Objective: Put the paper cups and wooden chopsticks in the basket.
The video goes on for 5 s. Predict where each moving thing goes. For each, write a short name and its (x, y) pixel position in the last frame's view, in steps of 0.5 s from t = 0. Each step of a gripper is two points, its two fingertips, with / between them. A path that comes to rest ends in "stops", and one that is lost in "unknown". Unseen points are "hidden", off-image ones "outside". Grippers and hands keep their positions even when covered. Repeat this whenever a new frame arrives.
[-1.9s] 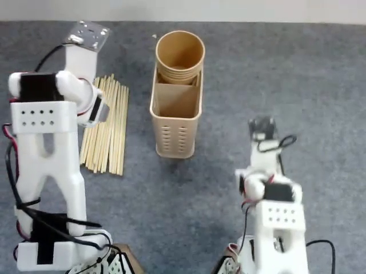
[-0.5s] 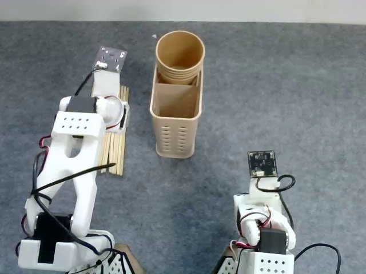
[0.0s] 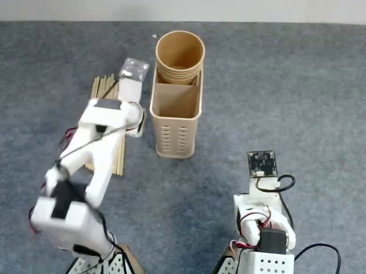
wooden chopsticks: (123, 130) (122, 130) (124, 129) (121, 105) (134, 53) (167, 52) (179, 52) (183, 51) (180, 59) (181, 79) (181, 99)
left gripper: (128, 121)/(139, 124) (121, 122)/(133, 125) (121, 125)/(129, 127) (119, 103)/(124, 104) (132, 50)/(138, 52) (161, 50)/(172, 54) (174, 50)/(184, 54) (179, 51)/(187, 54) (168, 62)/(175, 64) (148, 84)/(158, 86) (128, 106)/(140, 109)

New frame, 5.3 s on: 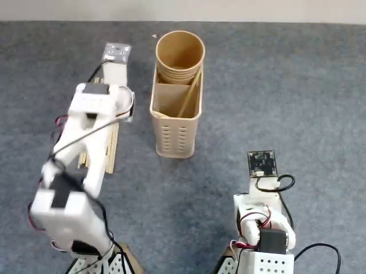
wooden chopsticks: (115, 128) (115, 128) (116, 128) (117, 124) (116, 103) (127, 62) (159, 31) (182, 34) (186, 72) (189, 110) (189, 110)
left gripper: (118, 118)/(130, 120) (115, 118)/(127, 120) (113, 119)/(124, 120) (114, 115)/(123, 117) (114, 96)/(120, 98) (125, 49)/(134, 50) (159, 9)/(171, 10) (174, 4)/(186, 5) (152, 13)/(170, 17) (130, 23)/(154, 30) (122, 61)/(142, 66)

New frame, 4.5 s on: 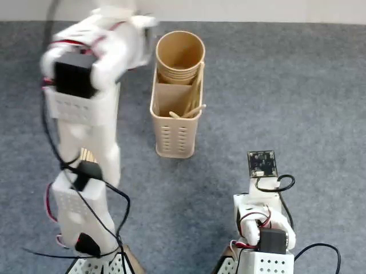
wooden chopsticks: (112, 127) (112, 127) (112, 127) (112, 126) (111, 124) (111, 123) (123, 96) (160, 41) (204, 34) (200, 32) (191, 43)
left gripper: (130, 23)/(154, 30) (122, 61)/(142, 66) (114, 99)/(129, 103) (108, 129)/(119, 132) (107, 128)/(116, 131) (106, 126)/(114, 129) (118, 100)/(125, 102) (155, 45)/(163, 48) (202, 26)/(211, 30) (198, 22)/(210, 26) (176, 24)/(190, 27)

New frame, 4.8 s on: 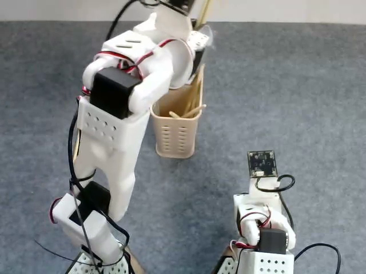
wooden chopsticks: (197, 32) (183, 59) (170, 85) (160, 107) (160, 107) (160, 107) (160, 107) (160, 107) (160, 107) hidden hidden
wooden chopsticks: hidden hidden hidden (105, 119) (105, 119) (107, 118) (116, 117) (106, 74) (129, 37) (158, 40) (186, 53)
left gripper: (196, 22)/(208, 25) (146, 27)/(163, 30) (96, 32)/(119, 34) (64, 55)/(89, 57) (95, 129)/(113, 136) (100, 131)/(115, 137) (108, 127)/(115, 130) (100, 88)/(106, 90) (122, 50)/(131, 52) (150, 54)/(159, 57) (177, 68)/(186, 71)

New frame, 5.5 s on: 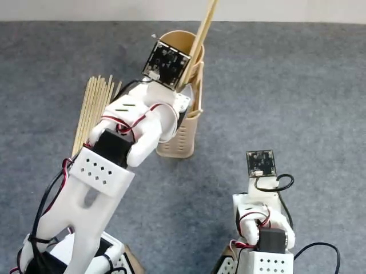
wooden chopsticks: (193, 55) (181, 103) stops
wooden chopsticks: (98, 122) (98, 122) (98, 122) (98, 122) (98, 122) (100, 125) (106, 124) (98, 105) (102, 62) (164, 49) (159, 64)
wooden chopsticks: (105, 122) hidden (105, 122) (105, 122) (105, 122) (105, 122) (112, 118) (110, 104) (121, 105) hidden hidden
left gripper: (181, 81)/(190, 84) (160, 70)/(190, 79) (48, 59)/(72, 57) (93, 127)/(107, 129) (103, 131)/(120, 138) (97, 128)/(112, 134) (104, 126)/(110, 128) (96, 104)/(101, 106) (98, 68)/(104, 69) (159, 52)/(168, 55) (153, 66)/(164, 69)

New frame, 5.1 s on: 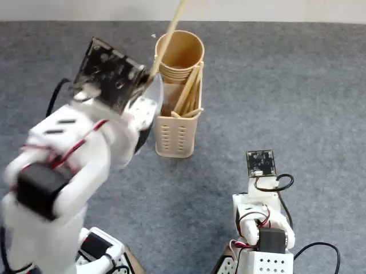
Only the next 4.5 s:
wooden chopsticks: (154, 68) (184, 47) (183, 106) stops
wooden chopsticks: hidden hidden hidden (121, 105) (121, 105) (120, 104) (119, 103) (117, 100) (117, 79) (131, 45)
left gripper: (149, 70)/(160, 74) (180, 50)/(189, 54) (143, 54)/(162, 59) (96, 111)/(110, 118) (103, 112)/(125, 127) (103, 109)/(119, 121) (104, 107)/(114, 116) (104, 106)/(109, 111) (105, 88)/(109, 92) (122, 57)/(127, 60)

